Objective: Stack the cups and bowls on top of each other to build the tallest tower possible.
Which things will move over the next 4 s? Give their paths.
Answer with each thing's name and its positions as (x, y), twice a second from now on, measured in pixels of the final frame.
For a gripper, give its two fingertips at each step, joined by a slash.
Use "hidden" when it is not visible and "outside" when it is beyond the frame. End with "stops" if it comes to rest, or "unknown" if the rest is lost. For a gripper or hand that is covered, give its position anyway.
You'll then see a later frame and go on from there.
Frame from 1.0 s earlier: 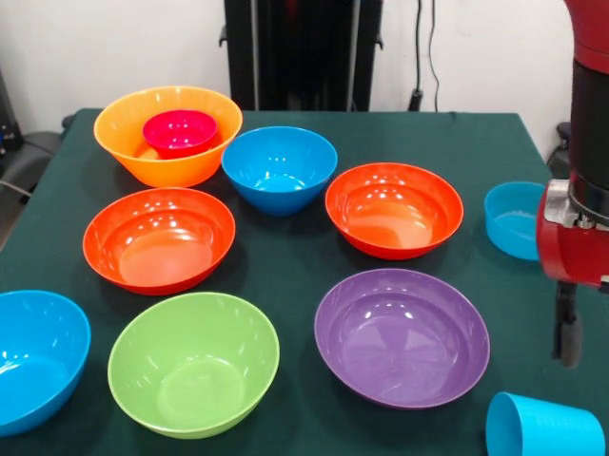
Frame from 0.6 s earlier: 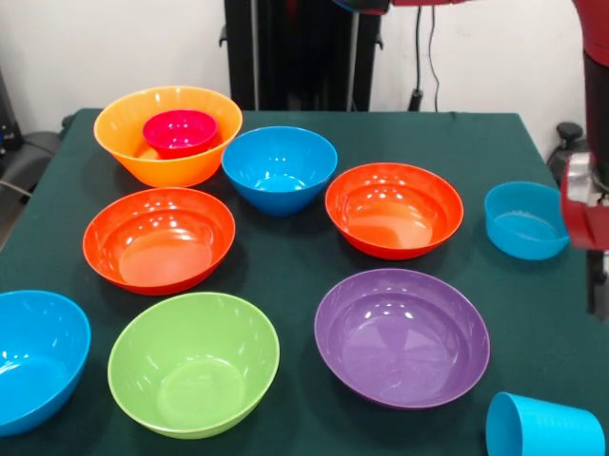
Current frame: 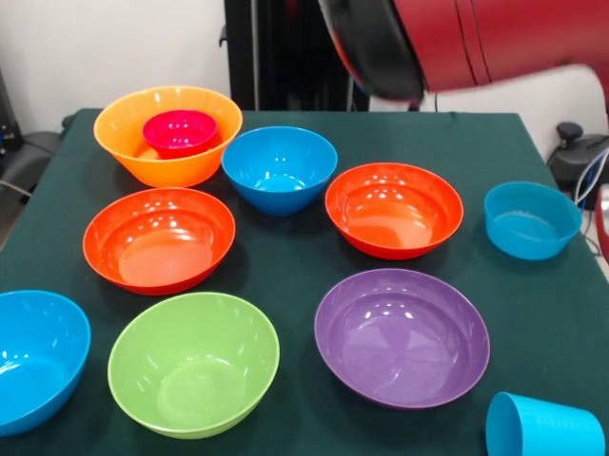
gripper: outside outside outside outside outside (567, 246)/(500, 255) (510, 338)/(458, 350) (523, 388)/(474, 400) (527, 401)/(476, 419)

